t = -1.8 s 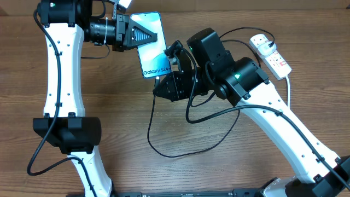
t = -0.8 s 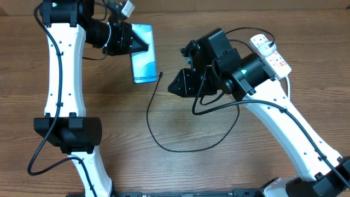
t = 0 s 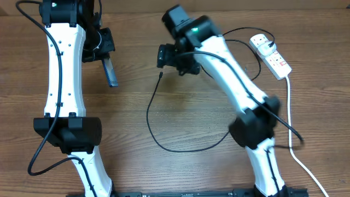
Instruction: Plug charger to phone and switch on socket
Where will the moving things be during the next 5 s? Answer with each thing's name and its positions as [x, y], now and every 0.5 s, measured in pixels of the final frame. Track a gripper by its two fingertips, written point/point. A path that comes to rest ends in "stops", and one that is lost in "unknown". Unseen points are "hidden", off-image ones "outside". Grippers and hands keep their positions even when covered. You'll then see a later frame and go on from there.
Galaxy smartphone with blue screen: [108, 65] [107, 65] [107, 65] [107, 65] [107, 65] [107, 65] [107, 65] [107, 65] [107, 65] [118, 42] [130, 24]
robot's left gripper: [107, 58]/[107, 58] [106, 59]/[106, 59] [106, 59]/[106, 59] [106, 59]/[106, 59] [106, 59]/[106, 59] [106, 59]/[106, 59] [106, 59]/[106, 59] [106, 59]/[106, 59] [106, 59]/[106, 59] [125, 35]/[125, 35] [130, 12]/[130, 12]
robot's right gripper: [162, 67]/[185, 71] [151, 75]/[170, 80] [159, 77]/[168, 79] [164, 78]/[171, 80] [171, 85]/[178, 88] [174, 81]/[178, 83] [174, 81]/[178, 82] [173, 82]/[176, 84] [174, 83]/[174, 83] [165, 79]/[165, 79] [156, 77]/[156, 77]

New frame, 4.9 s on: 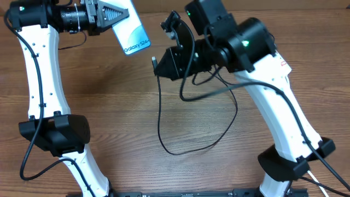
Galaxy smartphone with blue screen: [126, 24] [142, 25] [144, 26] [144, 27] stops
robot's left gripper: [127, 14]/[127, 14] [143, 13]/[143, 13] [144, 16]/[144, 16] [144, 17]/[144, 17] stops

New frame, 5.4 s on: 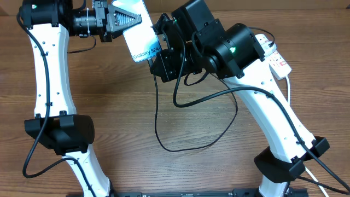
Galaxy smartphone with blue screen: [137, 28] [135, 29] [135, 30] [137, 38] [153, 51] [171, 59] [169, 65] [166, 73] [166, 79] [165, 85] [163, 86]
black charger cable: [211, 86] [211, 86] [211, 86] [211, 89] [211, 91] [213, 93] [212, 95] [213, 98] [213, 100] stops
robot's left gripper: [141, 21]/[141, 21] [139, 22]/[139, 22] [139, 24]/[139, 24] [141, 34]/[141, 34] [153, 44]/[153, 44] [178, 54]/[178, 54] [174, 59]/[174, 59] [169, 71]/[169, 71] [168, 76]/[168, 76] [166, 82]/[167, 82] [164, 83]/[165, 83]
robot's right gripper: [154, 69]/[154, 69] [153, 69]/[153, 69] [148, 70]/[155, 68] [161, 61]/[188, 58] [229, 38]/[258, 48] [247, 40]/[274, 53] [245, 42]/[271, 55] stops

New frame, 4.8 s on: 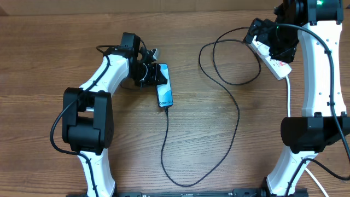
robot's left gripper: [165, 83]/[166, 82] [163, 84]/[164, 83] [158, 84]/[160, 84] [155, 84]/[158, 83] [150, 81]/[153, 80] [109, 37]/[135, 31] [99, 39]/[127, 33] stops
robot's right gripper: [245, 43]/[271, 56] [245, 43]/[271, 56] [245, 43]/[271, 56] [245, 43]/[272, 56] [247, 42]/[274, 55] [267, 21]/[295, 33] [301, 24]/[328, 39] [292, 35]/[316, 47] [285, 47]/[309, 57] [279, 51]/[302, 60] [279, 51]/[302, 60]

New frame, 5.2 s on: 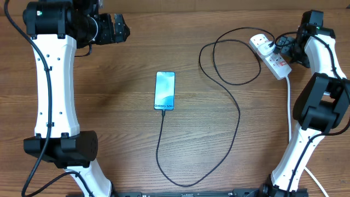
robot's right gripper: [279, 51]/[302, 60] [278, 51]/[300, 61] [277, 52]/[300, 62] [276, 53]/[298, 64] [288, 45]/[309, 58] [283, 50]/[303, 62] [280, 52]/[300, 64] [277, 51]/[297, 63] [277, 51]/[297, 64] [276, 52]/[296, 65] [273, 57]/[293, 69]

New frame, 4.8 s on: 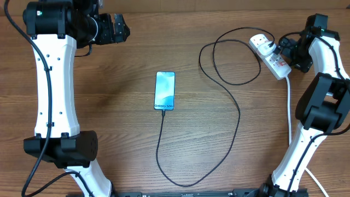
robot's right gripper: [275, 54]/[295, 66] [294, 37]/[318, 53] [306, 55]/[338, 73] [286, 107]/[316, 128] [289, 104]/[318, 125] [259, 104]/[290, 107] [245, 115]/[274, 111] [242, 112]/[270, 106] [241, 113]/[269, 107] [248, 111]/[278, 108] [248, 111]/[278, 108]

